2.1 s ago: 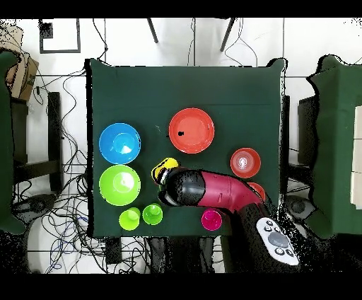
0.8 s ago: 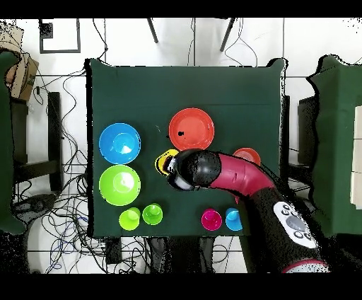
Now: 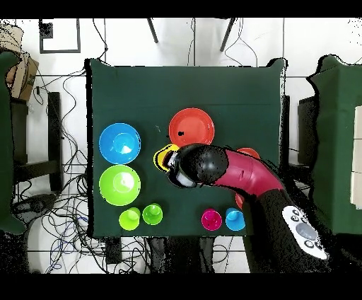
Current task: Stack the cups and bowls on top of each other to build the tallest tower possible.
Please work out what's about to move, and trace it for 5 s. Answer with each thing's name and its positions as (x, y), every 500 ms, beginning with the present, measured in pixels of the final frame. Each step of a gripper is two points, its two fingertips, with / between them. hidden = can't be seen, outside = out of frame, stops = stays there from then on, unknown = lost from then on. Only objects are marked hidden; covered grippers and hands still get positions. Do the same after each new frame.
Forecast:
yellow cup: (167, 158) (163, 160) (165, 161) (167, 160) (171, 159) (174, 155) (175, 148) (178, 143) (179, 139) (179, 137) (177, 141)
gripper: (176, 166)/(176, 166) (172, 167)/(172, 167) (173, 167)/(173, 167) (176, 167)/(176, 167) (181, 166)/(181, 166) (184, 161)/(184, 161) (184, 154)/(184, 154) (186, 149)/(186, 149) (188, 145)/(188, 145) (187, 143)/(187, 143) (185, 147)/(185, 147)

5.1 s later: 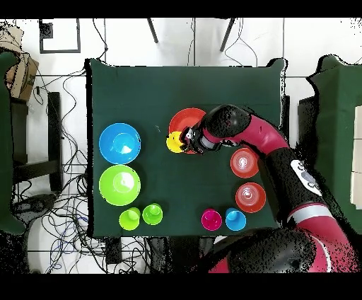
yellow cup: (177, 142) (178, 142) (182, 139) (182, 139) (182, 141) (182, 141) (185, 140) (191, 137) (189, 137) stops
gripper: (185, 148)/(185, 148) (187, 147)/(187, 147) (190, 145)/(190, 145) (190, 146)/(190, 146) (189, 147)/(189, 147) (190, 148)/(190, 148) (193, 146)/(193, 146) (199, 143)/(199, 143) (198, 143)/(198, 143) stops

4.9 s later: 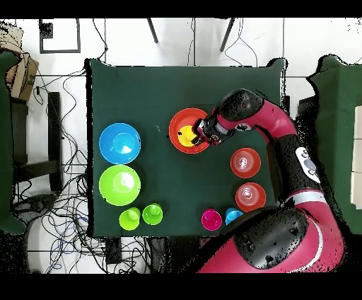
gripper: (196, 142)/(196, 142) (191, 138)/(198, 143) (189, 136)/(198, 142) (190, 137)/(199, 142) (193, 139)/(202, 145) (197, 132)/(207, 137) (195, 124)/(205, 128) (194, 126)/(205, 129) (189, 136)/(200, 139) (181, 143)/(192, 145) (179, 149)/(190, 151)

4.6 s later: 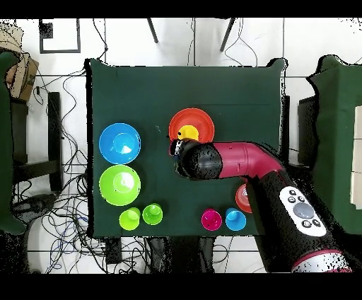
gripper: (181, 144)/(192, 146) (179, 149)/(190, 152) (179, 150)/(191, 152) (191, 155)/(202, 158) (212, 157)/(223, 161) (210, 156)/(221, 160) (212, 154)/(223, 156) (219, 153)/(231, 154) (221, 154)/(232, 154) (222, 150)/(233, 151) (221, 148)/(232, 149)

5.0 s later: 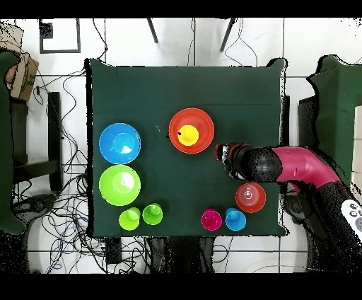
small red bowl: hidden hidden (245, 162) (245, 162) (245, 162) (245, 162) (245, 162) (245, 162) (245, 153) (245, 149) (245, 149)
gripper: (221, 148)/(232, 149) (219, 149)/(230, 149) (224, 150)/(235, 151) (232, 153)/(243, 154) (234, 158)/(245, 158) (228, 161)/(239, 161) (226, 160)/(236, 160) (228, 154)/(238, 154) (232, 151)/(232, 151) (231, 151)/(231, 151) (226, 151)/(236, 151)

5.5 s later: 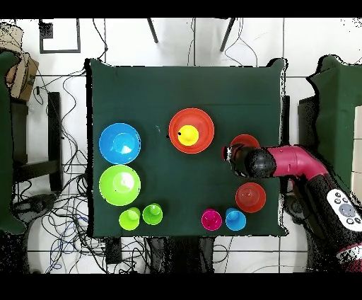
small red bowl: (245, 149) (245, 149) (246, 148) (246, 147) (252, 144) (253, 148) (241, 152) (229, 154) (225, 155) (222, 148) (209, 140)
gripper: (227, 149)/(237, 149) (226, 146)/(236, 146) (231, 145)/(232, 145) (232, 144)/(232, 144) (238, 144)/(238, 144) (240, 149)/(240, 149) (228, 154)/(228, 154) (213, 156)/(213, 156) (212, 156)/(212, 156) (209, 148)/(209, 148) (196, 139)/(196, 139)

